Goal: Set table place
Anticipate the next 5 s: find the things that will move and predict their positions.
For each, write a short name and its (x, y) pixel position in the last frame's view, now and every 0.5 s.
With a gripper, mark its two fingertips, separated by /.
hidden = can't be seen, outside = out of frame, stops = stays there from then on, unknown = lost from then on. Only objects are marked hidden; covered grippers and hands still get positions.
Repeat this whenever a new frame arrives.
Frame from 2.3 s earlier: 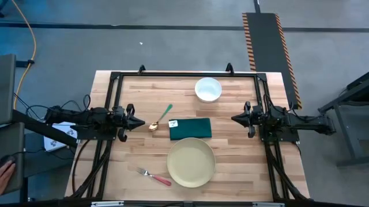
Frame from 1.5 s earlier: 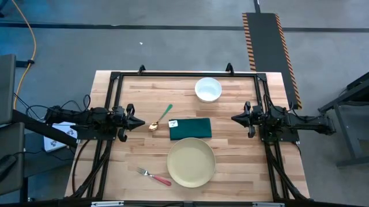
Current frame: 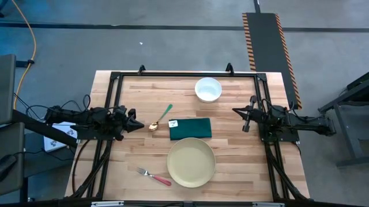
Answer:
robot's left gripper: (144, 127)/(144, 127) (144, 116)/(144, 116) (141, 111)/(141, 111) (126, 100)/(126, 100) (148, 99)/(148, 99) (161, 105)/(161, 105) (158, 105)/(158, 105) stops
robot's right gripper: (232, 109)/(232, 109) (235, 104)/(235, 104) (244, 94)/(244, 94) (241, 80)/(241, 80) (209, 76)/(209, 76) (212, 80)/(212, 80) (222, 83)/(222, 83) (222, 83)/(222, 83) (219, 85)/(221, 84) stops

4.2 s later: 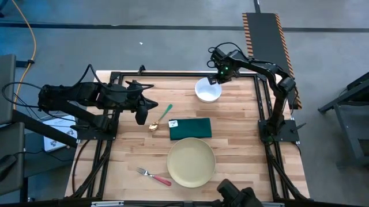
white bowl: (208, 90) (208, 90) (208, 90) (208, 90) (208, 90) (208, 90) (208, 90) (208, 89) (206, 88) (204, 87) (200, 79)
robot's right gripper: (219, 84)/(221, 84) (219, 83)/(221, 83) (218, 83)/(220, 83) (218, 84)/(220, 84) (218, 83)/(220, 83) (218, 83)/(220, 83) (217, 83)/(219, 83) (217, 85)/(219, 85) (217, 85)/(218, 85) (217, 85)/(217, 85) (211, 73)/(211, 73)

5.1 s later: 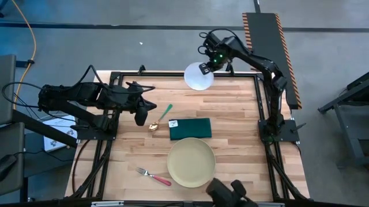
white bowl: (199, 76) (198, 75) (201, 105) (200, 133) (196, 153) (193, 158) (192, 159) stops
robot's left gripper: (157, 106)/(157, 106) (156, 106)/(156, 106) (156, 107)/(156, 107) (155, 107)/(155, 107) (154, 109)/(154, 109) (153, 109)/(153, 109) (153, 110)/(153, 110) stops
robot's right gripper: (210, 72)/(210, 72) (210, 69)/(210, 69) (213, 95)/(213, 95) (213, 129)/(213, 129) (207, 145)/(207, 145) (204, 148)/(204, 148) (202, 149)/(202, 149) (202, 149)/(202, 149) stops

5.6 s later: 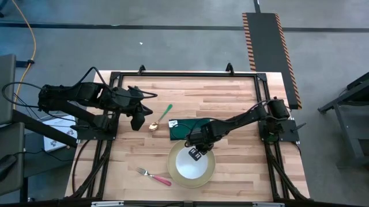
robot's left gripper: (152, 112)/(152, 112) (152, 112)/(152, 112) (152, 113)/(152, 113) (152, 114)/(152, 114) (151, 119)/(151, 119) (147, 134)/(147, 134) (142, 151)/(142, 151) (142, 166)/(142, 166) (142, 172)/(143, 176) (146, 177)/(146, 181) (149, 174)/(148, 178)
robot's right gripper: (201, 152)/(203, 151) (199, 153)/(201, 152) (201, 150)/(202, 148) (192, 145)/(194, 144) (183, 126)/(185, 124) (183, 106)/(184, 104) (207, 88)/(208, 87) (211, 98)/(212, 97) (212, 107)/(213, 105) (213, 111)/(214, 109) (214, 111)/(214, 109)

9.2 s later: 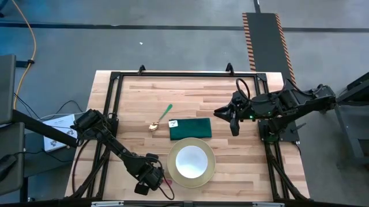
fork with pink handle: (155, 176) (153, 176) (153, 175) (153, 175) (154, 170) (160, 154) (171, 127) (179, 110) (184, 102) (185, 103) (184, 107)
robot's left gripper: (150, 177)/(150, 177) (148, 177)/(148, 178) (148, 178)/(148, 178) (148, 178)/(148, 179) (150, 172)/(150, 173) (156, 153)/(156, 154) (167, 126)/(167, 127) (181, 111)/(181, 112) (184, 105)/(184, 106) (185, 106)/(185, 107) (184, 109)/(184, 110)
robot's right gripper: (214, 114)/(214, 112) (214, 114)/(214, 112) (214, 113)/(214, 111) (214, 113)/(214, 112) (214, 113)/(214, 111) (214, 113)/(214, 111) (213, 109)/(213, 107) (209, 100)/(210, 98) (204, 100)/(205, 95) (194, 98)/(194, 93) (193, 98)/(193, 93)

